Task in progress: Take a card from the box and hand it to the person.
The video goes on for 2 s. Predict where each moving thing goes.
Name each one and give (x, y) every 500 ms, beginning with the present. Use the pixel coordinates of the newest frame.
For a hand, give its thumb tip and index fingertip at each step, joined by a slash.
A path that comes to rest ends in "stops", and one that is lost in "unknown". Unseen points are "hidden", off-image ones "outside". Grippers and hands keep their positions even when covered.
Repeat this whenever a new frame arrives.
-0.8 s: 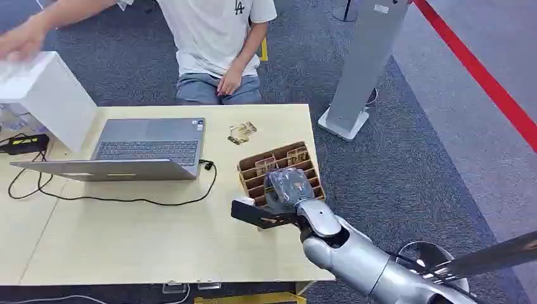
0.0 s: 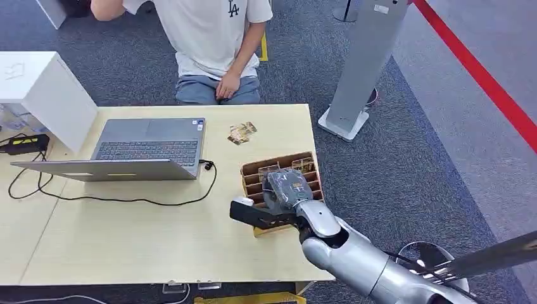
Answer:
small gold card: (269, 174) (273, 170) (248, 163) (240, 155) (234, 148)
robot hand: (268, 183)/(270, 174) (270, 174)/(266, 163) (244, 167)/(243, 158) (240, 165)/(238, 156) (236, 163)/(234, 155)
human hand on the right: (217, 94)/(218, 100) (215, 86)/(218, 90) (237, 132)/(243, 142) (233, 136)/(227, 141) (229, 139)/(215, 140)

